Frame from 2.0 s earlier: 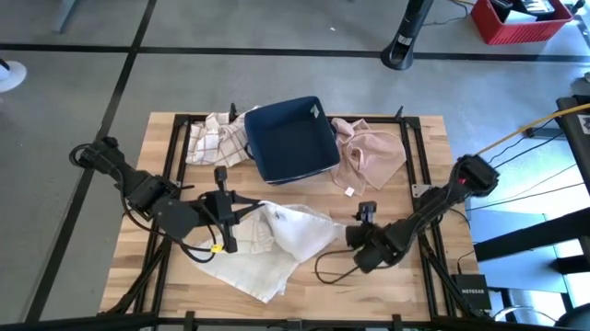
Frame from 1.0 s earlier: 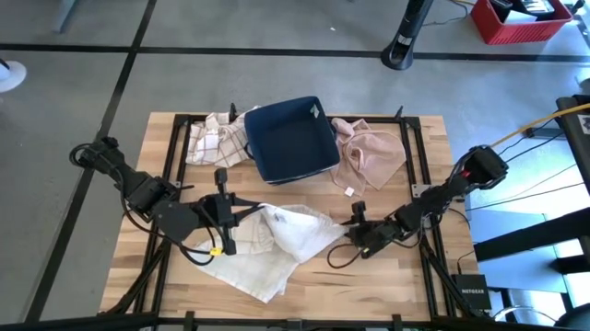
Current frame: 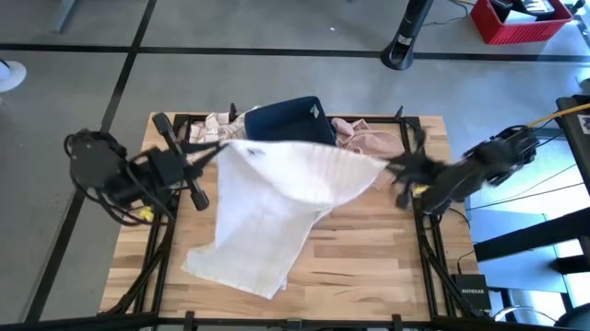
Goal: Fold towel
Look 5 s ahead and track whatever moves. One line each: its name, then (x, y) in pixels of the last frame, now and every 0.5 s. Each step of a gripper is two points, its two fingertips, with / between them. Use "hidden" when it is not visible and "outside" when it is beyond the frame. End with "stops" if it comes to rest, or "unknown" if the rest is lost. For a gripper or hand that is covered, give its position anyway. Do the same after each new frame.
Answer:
white checked towel: (275, 208) (295, 172) (295, 182) (295, 193) (289, 211) (287, 215) stops
robot's left gripper: (225, 137)/(226, 137) (208, 94)/(208, 95) (205, 95)/(205, 95) (226, 159)/(226, 159) (225, 211)/(225, 211) (222, 214)/(222, 215) (217, 212)/(217, 212) (217, 212)/(217, 212) (219, 214)/(219, 215) (219, 214)/(219, 214) (224, 219)/(224, 219)
robot's right gripper: (375, 158)/(375, 158) (407, 109)/(408, 108) (412, 109)/(412, 108) (382, 152)/(382, 152) (351, 202)/(352, 202) (337, 216)/(338, 215) (344, 221)/(344, 209) (335, 214)/(336, 202) (335, 222)/(333, 213) (328, 217)/(327, 212) (331, 214)/(331, 214)

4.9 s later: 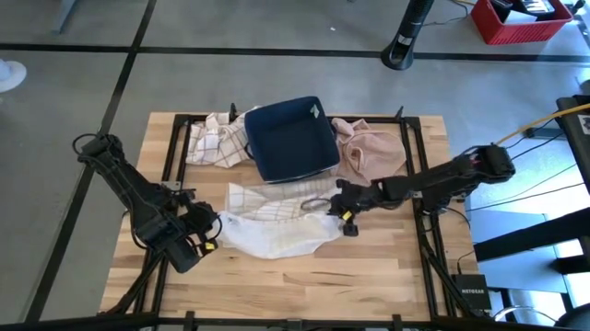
white checked towel: (281, 219) (287, 207) (289, 179) (290, 167) (290, 198) (302, 232) (291, 220) (275, 197) (265, 181) (278, 193) (284, 201)
robot's left gripper: (221, 216)/(221, 216) (233, 210)/(233, 210) (211, 129)/(212, 130) (203, 105)/(203, 106) (212, 175)/(212, 175) (185, 231)/(186, 232) (150, 139)/(151, 140) (175, 114)/(176, 115) (178, 113)/(178, 114) (197, 147)/(197, 148) (201, 177)/(201, 177)
robot's right gripper: (328, 214)/(328, 214) (351, 194)/(351, 193) (380, 110)/(381, 109) (396, 75)/(397, 74) (388, 146)/(388, 145) (421, 194)/(420, 193) (431, 117)/(431, 117) (405, 115)/(405, 115) (398, 122)/(398, 121) (395, 137)/(395, 137) (398, 166)/(398, 165)

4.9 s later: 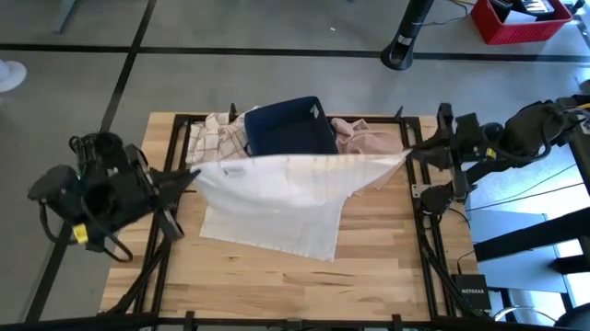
white checked towel: (284, 200) (286, 208) (289, 217) (291, 225) (289, 219) (287, 216) (285, 223) (283, 234) (282, 238) (284, 220) (282, 217)
robot's left gripper: (199, 168)/(199, 168) (193, 212)/(193, 212) (166, 182)/(166, 182) (222, 165)/(222, 165) (221, 163)/(222, 163) (224, 134)/(224, 135) (226, 133)/(226, 133) (232, 200)/(232, 201) (231, 205)/(231, 205) (223, 149)/(223, 149) (212, 144)/(219, 149)
robot's right gripper: (401, 156)/(401, 155) (416, 194)/(415, 193) (418, 164)/(417, 164) (381, 143)/(381, 142) (374, 156)/(374, 156) (375, 159)/(376, 158) (374, 162)/(374, 162) (356, 196)/(357, 196) (353, 191)/(354, 191) (360, 139)/(360, 139) (352, 136)/(358, 129)

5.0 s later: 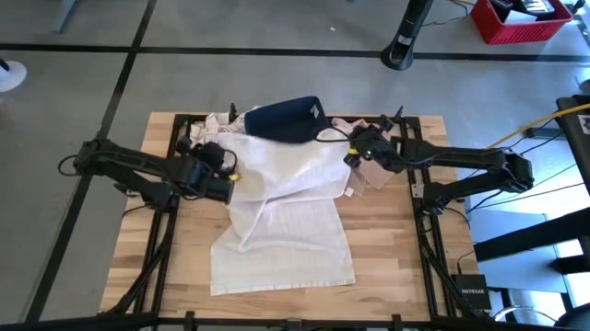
white checked towel: (282, 217) (286, 219) (287, 219) (289, 226) (293, 234) stops
robot's left gripper: (212, 144)/(219, 149) (240, 222)/(244, 233) (232, 262)/(235, 273) (235, 292)/(237, 303) (234, 296)/(235, 307) (244, 229)/(247, 241) (231, 166)/(236, 176) (237, 142)/(241, 152) (241, 133)/(244, 142) (247, 148)/(248, 157) (247, 162)/(247, 163)
robot's right gripper: (352, 136)/(358, 129) (348, 208)/(350, 193) (342, 262)/(340, 248) (353, 290)/(353, 275) (362, 301)/(363, 286) (341, 246)/(344, 230) (335, 212)/(339, 198) (335, 213)/(339, 199) (336, 210)/(337, 196) (336, 208)/(337, 194) (336, 197)/(339, 182)

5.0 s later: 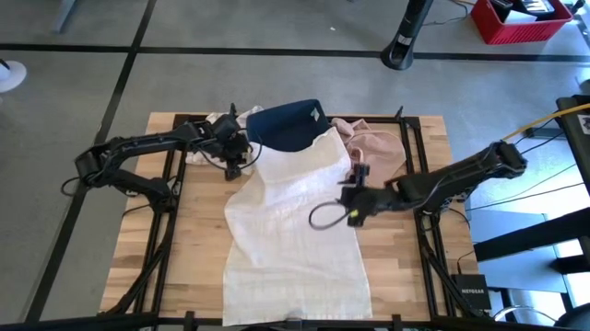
robot's left gripper: (247, 162)/(247, 163) (245, 162)/(245, 162) (245, 162)/(245, 162) (245, 162)/(245, 162) (245, 162)/(245, 162) (245, 162)/(245, 162) (245, 162)/(245, 162) (245, 162)/(245, 162) (239, 159)/(239, 159) (232, 145)/(232, 145) (228, 172)/(228, 172)
robot's right gripper: (336, 197)/(339, 182) (340, 146)/(346, 133) (329, 132)/(336, 125) (332, 129)/(335, 125) (334, 127)/(334, 127) (334, 131)/(338, 127) (331, 132)/(335, 128) (334, 126)/(334, 126) (354, 115)/(354, 115) (378, 134)/(378, 134) (386, 158)/(386, 158)

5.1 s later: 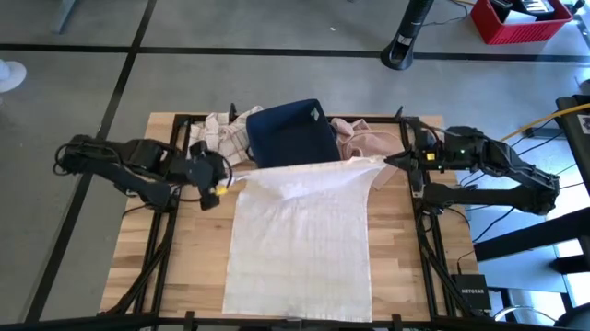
white checked towel: (301, 242) (299, 253) (299, 259) (299, 262) (296, 269) (294, 274) (292, 276) (291, 277) (289, 274) (287, 268) (284, 256)
robot's left gripper: (227, 177)/(227, 177) (230, 211)/(230, 211) (227, 243)/(227, 243) (227, 278)/(227, 278) (225, 304)/(225, 304) (220, 324)/(220, 324) (219, 315)/(219, 317) (228, 299)/(227, 310) (234, 243)/(235, 251) (234, 209)/(237, 216) (241, 200)/(244, 207)
robot's right gripper: (385, 160)/(385, 160) (379, 183)/(379, 183) (369, 234)/(369, 234) (373, 274)/(373, 274) (370, 302)/(370, 302) (367, 303)/(367, 303) (368, 306)/(368, 305) (370, 315)/(371, 304) (336, 246)/(339, 235) (344, 210)/(346, 200) (350, 200)/(352, 189)

